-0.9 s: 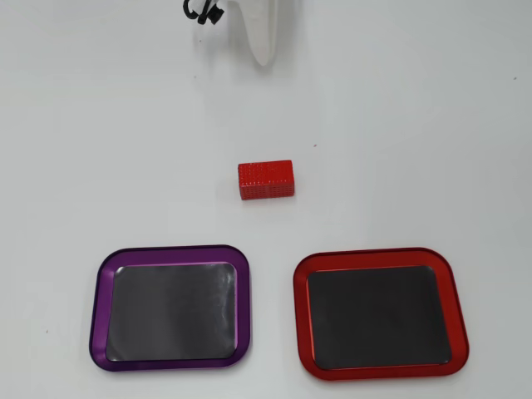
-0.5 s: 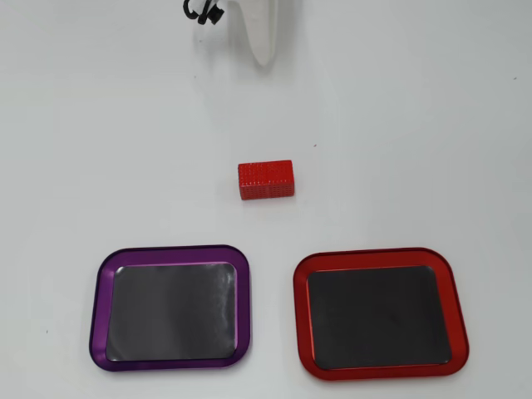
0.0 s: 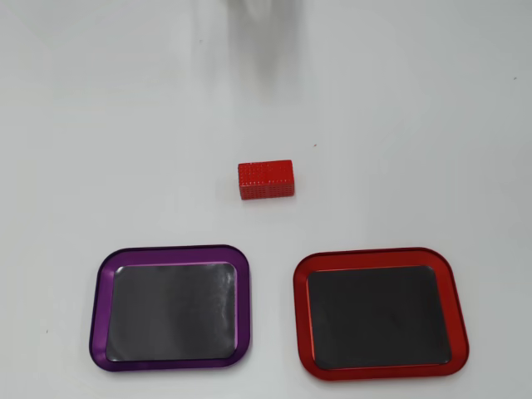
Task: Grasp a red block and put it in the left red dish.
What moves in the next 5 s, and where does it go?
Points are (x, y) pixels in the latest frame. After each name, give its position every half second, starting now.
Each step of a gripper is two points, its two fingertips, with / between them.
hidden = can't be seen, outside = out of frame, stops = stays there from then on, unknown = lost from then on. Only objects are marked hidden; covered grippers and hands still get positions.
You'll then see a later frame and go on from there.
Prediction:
red block: (266, 180) (266, 180) (266, 180) (266, 180) (266, 180) (266, 180) (275, 154) (327, 57) (396, 96) (437, 225) (437, 276)
gripper: (255, 22)/(255, 23) (265, 15)/(263, 22) (280, 82)/(280, 112) (284, 132)/(284, 167) (281, 136)/(288, 172) (258, 151)/(261, 186) (258, 156)/(259, 164) (284, 81)/(286, 86) (384, 94)/(391, 91) (421, 227)/(429, 228) (419, 269)/(427, 271)

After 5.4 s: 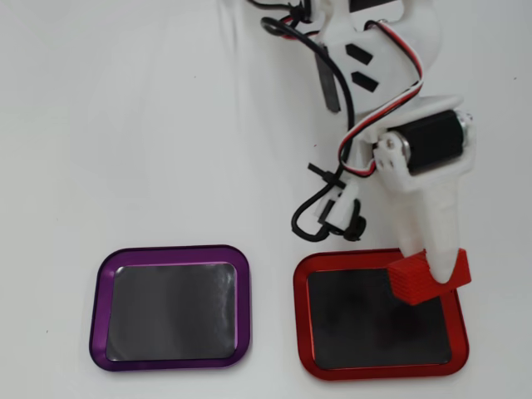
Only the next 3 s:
red block: (429, 276) (414, 331) (399, 337) stops
gripper: (407, 262)/(414, 265) (399, 262)/(410, 267) (391, 226)/(413, 239) outside outside (245, 36)/(240, 45) (255, 44)/(253, 53)

